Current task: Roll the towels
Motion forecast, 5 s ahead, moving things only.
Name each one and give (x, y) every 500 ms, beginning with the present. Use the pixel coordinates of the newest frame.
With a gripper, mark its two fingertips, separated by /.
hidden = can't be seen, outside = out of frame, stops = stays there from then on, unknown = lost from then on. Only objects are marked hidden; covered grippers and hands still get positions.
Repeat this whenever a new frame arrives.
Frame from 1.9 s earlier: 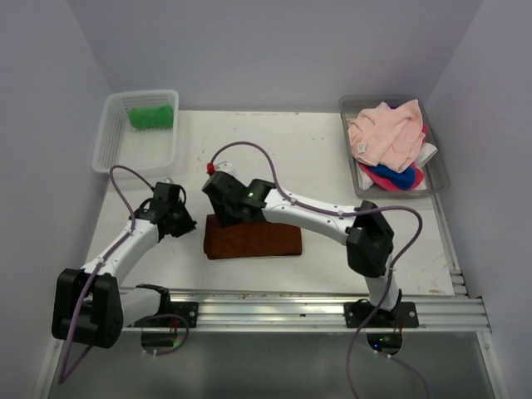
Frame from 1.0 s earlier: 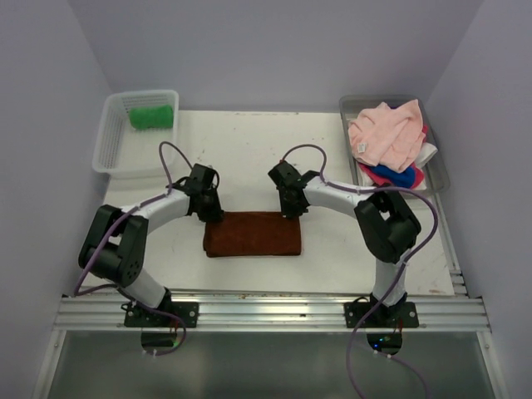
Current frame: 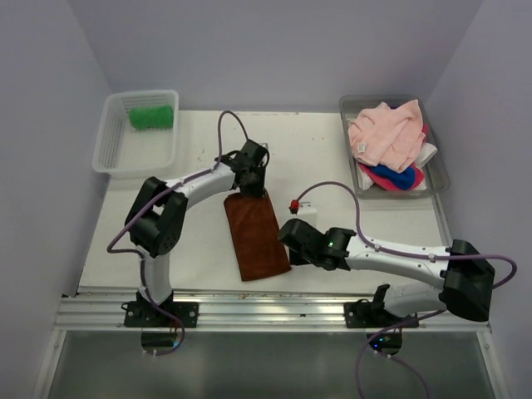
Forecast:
robot's left gripper: (260, 196)/(263, 196) (247, 202)/(247, 202) (249, 210)/(249, 210) (238, 200)/(244, 200) (225, 258)/(237, 258) (229, 264)/(236, 263) (229, 263)/(240, 262) (225, 268)/(236, 266) (230, 268)/(238, 267) stops
robot's right gripper: (292, 254)/(292, 254) (281, 256)/(281, 256) (276, 254)/(276, 254) (281, 249)/(284, 249) (279, 267)/(287, 266) (277, 268)/(284, 267) (281, 269)/(287, 269) stops

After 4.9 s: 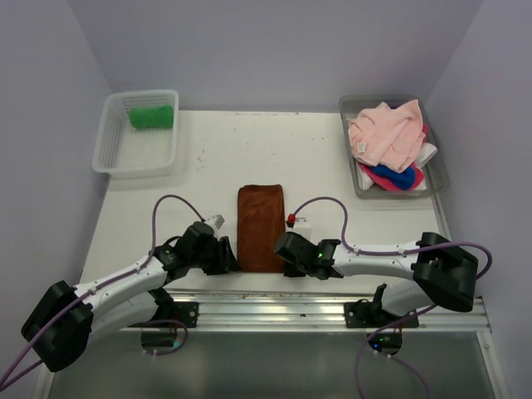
brown towel: (260, 229) (260, 229) (260, 229) (261, 225) (261, 222) (261, 219) (261, 216) (261, 216) (262, 216) (261, 223) (260, 233)
robot's left gripper: (231, 270)/(241, 268) (238, 270)/(242, 269) (240, 270)/(240, 270) (239, 264)/(239, 264) (240, 253)/(240, 253) (237, 239)/(237, 239) (239, 233)/(240, 233) (232, 216)/(239, 214) (248, 228)/(248, 228) (249, 224)/(249, 224) (245, 220)/(245, 220)
robot's right gripper: (284, 269)/(286, 269) (283, 270)/(288, 269) (283, 270)/(286, 270) (284, 263)/(284, 263) (282, 247)/(282, 247) (283, 234)/(283, 234) (281, 230)/(281, 230) (274, 225)/(286, 224) (276, 229)/(278, 229) (278, 230)/(279, 230) (268, 254)/(269, 254)

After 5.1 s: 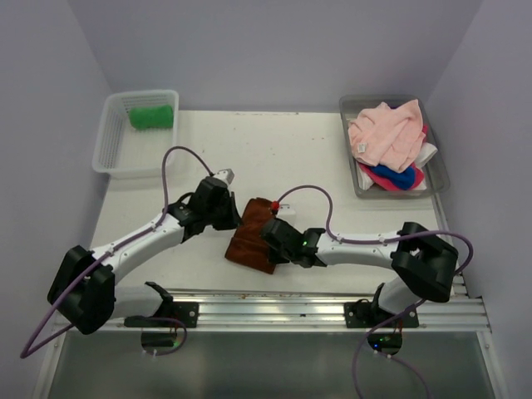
robot's left gripper: (242, 223)/(242, 223) (236, 244)/(236, 244) (239, 225)/(239, 225) (220, 217)/(220, 217) (218, 230)/(223, 230) (220, 247)/(241, 243) (227, 247)/(245, 242) (229, 244)/(247, 238) (227, 239)/(246, 233) (229, 237)/(239, 234) (235, 233)/(242, 232)
robot's right gripper: (269, 254)/(270, 254) (268, 249)/(270, 249) (267, 245)/(272, 244) (249, 267)/(260, 254) (256, 261)/(258, 258) (255, 257)/(256, 256) (248, 259)/(249, 258) (246, 253)/(247, 253) (244, 255)/(245, 255) (245, 247)/(246, 247) (246, 246)/(247, 247)

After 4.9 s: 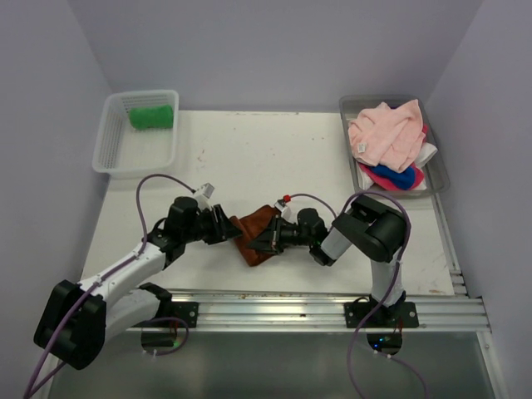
robot's left gripper: (235, 233)/(242, 232) (239, 233)/(245, 231) (240, 230)/(247, 227) (240, 229)/(247, 226) (240, 229)/(247, 226) (240, 229)/(247, 226) (239, 229)/(247, 225) (234, 215)/(244, 212) (229, 222)/(246, 215) (231, 237)/(250, 230) (237, 235)/(246, 231)
robot's right gripper: (246, 246)/(247, 247) (248, 246)/(248, 247) (253, 235)/(260, 236) (238, 260)/(247, 253) (232, 261)/(239, 253) (235, 249)/(243, 243) (247, 246)/(258, 238) (252, 245)/(263, 237) (256, 243)/(258, 242) (250, 244)/(252, 243) (243, 248)/(246, 248)

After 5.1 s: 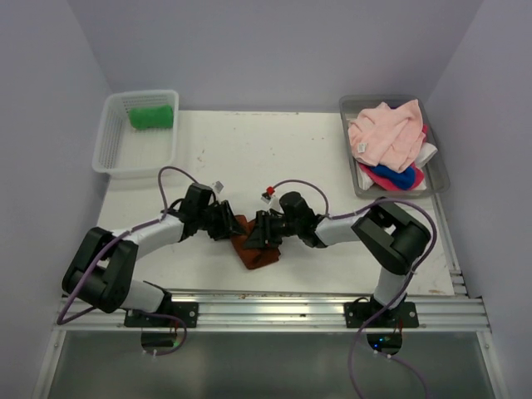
robot's left gripper: (238, 235)/(244, 232) (233, 235)/(240, 231) (232, 235)/(239, 232) (232, 235)/(239, 231) (224, 218)/(244, 210) (228, 230)/(247, 223) (234, 230)/(252, 222) (241, 229)/(251, 225) (239, 229)/(248, 225) (238, 230)/(248, 226) (235, 229)/(251, 222)
robot's right gripper: (243, 248)/(249, 248) (233, 247)/(251, 237) (231, 260)/(242, 246) (243, 250)/(245, 247) (255, 239)/(257, 238) (254, 240)/(256, 239) (251, 242)/(253, 242) (252, 242)/(262, 243) (231, 248)/(249, 235) (242, 257)/(252, 245) (255, 246)/(259, 242)

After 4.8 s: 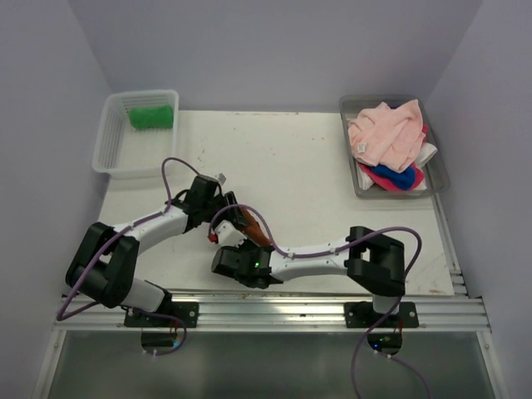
brown towel: (254, 235) (254, 235) (256, 232) (257, 231) (259, 231) (260, 230) (260, 229) (256, 199) (228, 173) (191, 150) (154, 127)
robot's left gripper: (237, 229)/(249, 224) (233, 225)/(253, 217) (237, 227)/(257, 220) (238, 229)/(259, 222) (243, 231)/(263, 224) (249, 231)/(266, 224) (256, 229)/(267, 225) (254, 212)/(262, 208) (177, 124)/(183, 118) (136, 132)/(139, 124) (147, 128)/(148, 122)
robot's right gripper: (253, 248)/(257, 245) (258, 242)/(262, 239) (258, 243)/(263, 241) (261, 242)/(265, 240) (263, 242)/(267, 241) (263, 241)/(267, 241) (262, 242)/(269, 241) (282, 227)/(301, 224) (303, 233)/(323, 232) (302, 234)/(322, 233) (296, 231)/(317, 231)

